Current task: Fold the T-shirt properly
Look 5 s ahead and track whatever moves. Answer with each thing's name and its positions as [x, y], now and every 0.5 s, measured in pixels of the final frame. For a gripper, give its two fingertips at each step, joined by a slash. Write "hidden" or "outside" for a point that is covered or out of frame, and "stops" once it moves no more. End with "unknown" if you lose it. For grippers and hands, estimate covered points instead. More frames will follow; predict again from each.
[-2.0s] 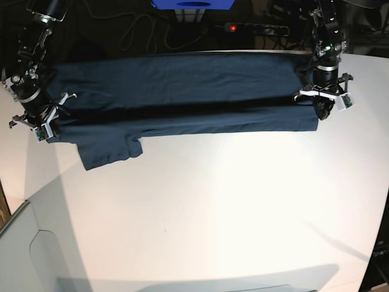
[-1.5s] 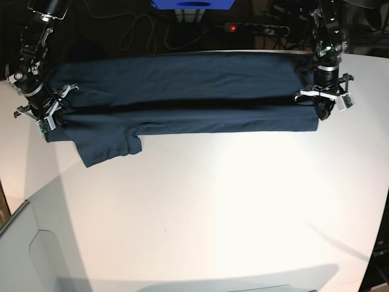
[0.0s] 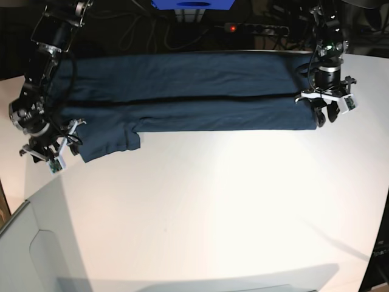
robot's right gripper: [68, 157]/[52, 163] [84, 154]/[69, 159] [68, 161]/[68, 161] [69, 150]/[62, 153] [86, 159]/[72, 164] [86, 156]/[74, 159] [70, 154]/[69, 154] [70, 114]/[69, 114] [51, 90]/[50, 90] [54, 82]/[54, 82] [55, 97]/[54, 98]

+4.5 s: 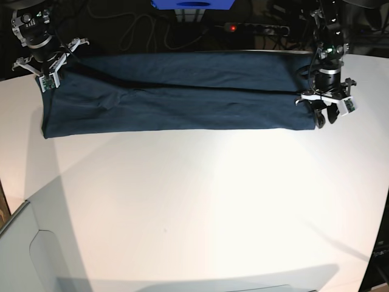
robot's left gripper: [338, 122]/[327, 127] [339, 121]/[328, 126] [338, 119]/[328, 123] [343, 110]/[330, 115] [331, 100]/[314, 106] [329, 115]/[313, 121] [320, 114]/[319, 114] [325, 114]/[325, 114] [335, 94]/[335, 94] [338, 95]/[334, 96] [339, 94]/[322, 102]
robot's right gripper: [54, 82]/[54, 82] [55, 97]/[54, 98] [60, 96]/[41, 99] [83, 87]/[64, 92] [86, 83]/[69, 87] stops

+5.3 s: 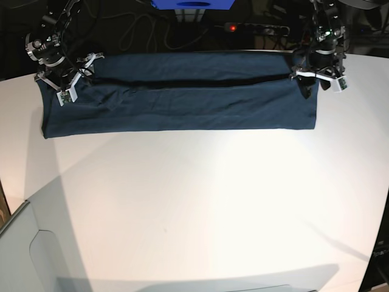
dark blue T-shirt: [178, 92] [172, 93] [166, 93] [157, 94] [147, 93] [139, 93] [137, 93] stops
robot's left gripper: [331, 88]/[314, 95] [327, 85]/[317, 89] [324, 92]/[323, 93] [250, 105]/[248, 105] [193, 101]/[191, 100] [163, 102]/[162, 101] [161, 100]/[160, 100] [154, 106]/[152, 105] [157, 108]/[152, 106] [188, 125]/[174, 120] [187, 102]/[174, 97]

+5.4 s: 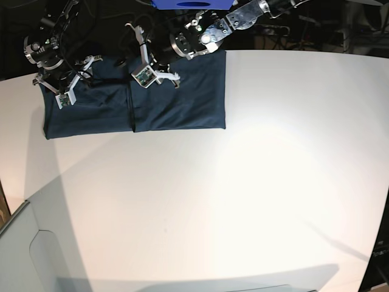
dark blue T-shirt: [135, 93] [135, 93] [135, 93] [137, 94] [140, 95] [140, 95] [140, 96] [166, 96] [179, 95] stops
robot's left gripper: [138, 90]/[127, 79] [192, 109]/[179, 101] [262, 117]/[248, 114] [260, 117]/[246, 114] [260, 117]/[246, 113] [260, 116]/[247, 112] [256, 105]/[243, 103] [249, 108]/[236, 105] stops
robot's right gripper: [84, 91]/[66, 95] [73, 105]/[52, 109] [62, 104]/[38, 107] [57, 100]/[36, 101] [63, 103]/[47, 103] [56, 103]/[54, 103] [68, 114]/[66, 114] [170, 105]/[168, 106] [192, 97]/[191, 98] [203, 96]/[202, 97] [192, 100]/[191, 101]

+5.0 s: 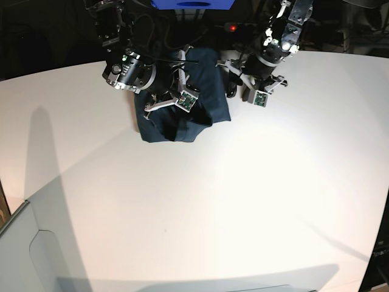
robot's left gripper: [251, 107]/[238, 104] [251, 108]/[238, 105] [274, 115]/[261, 113] [300, 120]/[287, 120] [300, 120]/[287, 120] [299, 117]/[286, 117] [300, 118]/[286, 118] [299, 116]/[286, 115] [300, 116]/[287, 116] [321, 116]/[308, 117] [319, 114]/[306, 115]
robot's right gripper: [192, 100]/[191, 101] [188, 98]/[186, 100] [196, 94]/[181, 114] [169, 106]/[152, 123] [179, 103]/[163, 121] [168, 108]/[167, 109] [173, 100]/[173, 101] [133, 124]/[132, 124] [195, 82]/[194, 83] [183, 87]/[183, 87] [198, 73]/[187, 93]

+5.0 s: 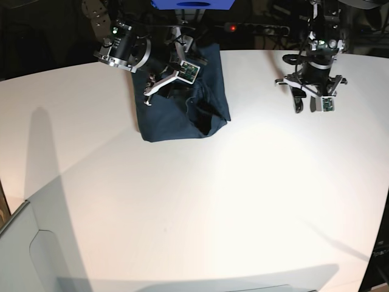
robot's right gripper: [198, 73]/[187, 93] [199, 79]/[188, 99] [179, 95]/[179, 95] [186, 81]/[186, 81] [192, 63]/[185, 78] [207, 70]/[196, 94] [204, 85]/[194, 107] [193, 84]/[184, 106] [206, 57]/[200, 80] [198, 77]/[190, 100] [190, 64]/[184, 85]

